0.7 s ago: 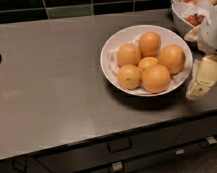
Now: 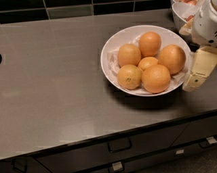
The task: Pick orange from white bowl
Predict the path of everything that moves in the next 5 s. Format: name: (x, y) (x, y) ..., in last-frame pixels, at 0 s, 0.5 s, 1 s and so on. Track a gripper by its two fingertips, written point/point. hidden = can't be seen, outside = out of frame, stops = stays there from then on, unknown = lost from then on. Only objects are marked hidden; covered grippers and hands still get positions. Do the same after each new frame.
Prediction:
robot gripper: (181, 32)/(187, 89) (173, 28)/(181, 80) (169, 30)/(176, 73) (170, 35)/(176, 72) (170, 38)/(175, 71) (168, 38)/(174, 71) (167, 39)/(173, 72) (166, 40)/(172, 72) (165, 42)/(172, 73) (165, 44)/(172, 73) (164, 45)/(172, 73)

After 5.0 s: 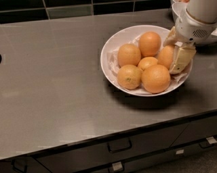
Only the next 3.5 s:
large orange: (172, 59) (172, 59) (171, 59) (171, 59) (171, 59) (171, 59) (171, 59) (174, 50)
robot gripper: (164, 45)/(172, 73) (164, 46)/(172, 73) (164, 48)/(173, 75) (164, 49)/(173, 76) (164, 50)/(172, 75) (164, 51)/(171, 74) (164, 51)/(171, 74) (167, 40)/(173, 66)

